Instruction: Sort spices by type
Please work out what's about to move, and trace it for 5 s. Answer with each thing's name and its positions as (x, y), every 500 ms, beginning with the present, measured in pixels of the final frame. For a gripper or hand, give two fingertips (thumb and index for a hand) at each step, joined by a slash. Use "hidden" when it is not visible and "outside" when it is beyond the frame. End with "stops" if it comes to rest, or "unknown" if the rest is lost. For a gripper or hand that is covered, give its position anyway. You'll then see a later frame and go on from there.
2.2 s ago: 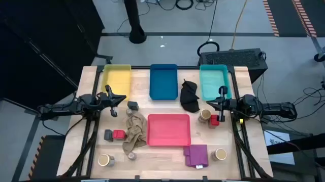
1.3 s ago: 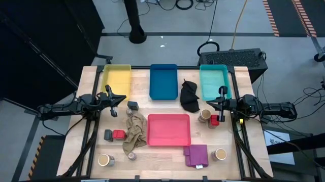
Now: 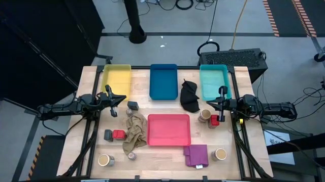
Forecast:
robot's left gripper: (126, 96)/(126, 97) (126, 96)/(126, 97) (126, 96)/(126, 97) (126, 97)/(126, 97) (125, 100)/(125, 101) (129, 99)/(129, 100) (128, 96)/(128, 97) (133, 101)/(133, 102) (135, 115)/(135, 116) (127, 114)/(127, 114) (125, 116)/(126, 116)
robot's right gripper: (206, 102)/(206, 102) (206, 102)/(206, 102) (206, 102)/(206, 102) (206, 102)/(206, 102) (208, 102)/(208, 102) (206, 101)/(206, 101) (211, 97)/(211, 97) (208, 89)/(208, 89) (201, 84)/(201, 84) (199, 80)/(199, 80) (200, 76)/(200, 76)

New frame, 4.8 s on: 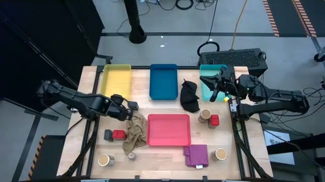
small spice shaker with silver lid: (129, 112) hidden hidden hidden hidden hidden hidden (153, 97) hidden hidden hidden
hand on the left: outside outside outside outside outside (63, 22)/(70, 23) (85, 9)/(90, 10) outside outside outside outside
hand on the right: outside outside outside outside (2, 55)/(5, 60) (39, 28)/(44, 32) outside outside outside outside outside
robot's left gripper: (125, 112)/(126, 113) (123, 114)/(128, 116) (125, 108)/(131, 110) (126, 109)/(132, 111) (126, 110)/(132, 112) (127, 111)/(133, 113) (127, 111)/(132, 114) (135, 102)/(140, 106) (157, 81)/(161, 85) (158, 77)/(162, 81) (156, 81)/(160, 85)
robot's right gripper: (200, 77)/(200, 77) (200, 77)/(200, 77) (200, 77)/(200, 77) (199, 79)/(199, 79) (199, 80)/(199, 80) (199, 80)/(199, 80) (199, 80)/(199, 80) (199, 81)/(199, 81) (201, 90)/(201, 90) (204, 93)/(204, 93) (204, 94)/(204, 94)

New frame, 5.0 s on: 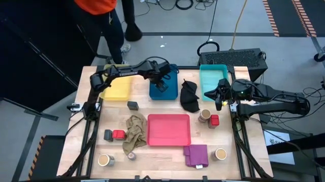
robot's left gripper: (156, 81)/(160, 85) (157, 81)/(161, 85) (157, 80)/(162, 85) (159, 72)/(164, 78) (171, 77)/(175, 85) (161, 92)/(164, 100) (141, 107)/(143, 116) (136, 108)/(139, 118) (135, 104)/(138, 112) (134, 103)/(136, 111) (128, 100)/(131, 109)
robot's right gripper: (204, 94)/(204, 94) (204, 95)/(204, 95) (204, 95)/(204, 95) (203, 94)/(203, 94) (200, 97)/(200, 97) (200, 107)/(200, 107) (200, 106)/(200, 106) (200, 105)/(200, 105) (195, 97)/(195, 97) (192, 93)/(192, 93) (197, 98)/(197, 98)

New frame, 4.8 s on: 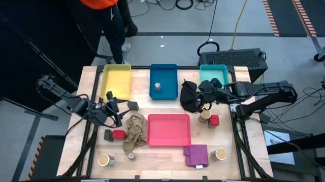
brown spice canister with tan lid: (204, 116) (204, 116) (204, 116) (204, 116) (204, 116) (204, 116) (204, 116) (204, 116) (204, 116) (199, 114) (198, 100)
robot's left gripper: (129, 101)/(132, 109) (129, 101)/(132, 109) (127, 97)/(131, 105) (127, 94)/(132, 102) (128, 90)/(132, 98) (128, 90)/(132, 98) (129, 91)/(133, 99) (129, 91)/(133, 99) (129, 91)/(133, 99) (126, 87)/(131, 95) (119, 77)/(127, 85)
robot's right gripper: (195, 94)/(195, 94) (206, 102)/(206, 102) (213, 106)/(213, 106) (207, 107)/(207, 107) (202, 116)/(207, 110) (202, 112)/(210, 105) (202, 112)/(210, 106) (200, 116)/(208, 110) (201, 117)/(209, 111) (198, 115)/(204, 110) (195, 99)/(202, 95)

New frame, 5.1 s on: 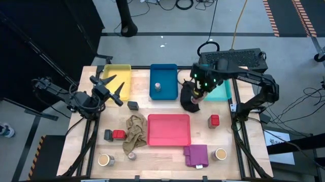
brown spice canister with tan lid: (199, 97) (208, 80) (212, 74) (216, 67) (214, 66) (214, 74) (211, 72) stops
robot's left gripper: (117, 75)/(124, 82) (113, 73)/(121, 79) (107, 71)/(116, 76) stops
robot's right gripper: (197, 95)/(204, 91) (206, 79)/(213, 76) (212, 68)/(219, 66) (212, 66)/(219, 64) (210, 65)/(217, 63) (210, 73)/(217, 71) (208, 71)/(215, 69) (207, 72)/(214, 70) (206, 73)/(214, 70) (205, 70)/(213, 67) (201, 62)/(210, 58)

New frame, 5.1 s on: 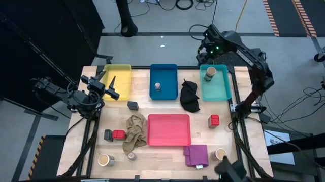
robot's left gripper: (107, 71)/(116, 76) (109, 72)/(118, 78) (116, 78)/(124, 84) (128, 95)/(133, 104) (128, 104)/(131, 113) (136, 117)/(138, 126) (142, 119)/(144, 129) (127, 134)/(130, 140) (122, 132)/(124, 140) (120, 133)/(121, 141) (120, 131)/(122, 139)
robot's right gripper: (200, 61)/(209, 57) (193, 74)/(200, 66) (187, 95)/(191, 86) (187, 107)/(189, 96) (189, 113)/(190, 101) (192, 112)/(192, 99) (198, 107)/(199, 94) stops

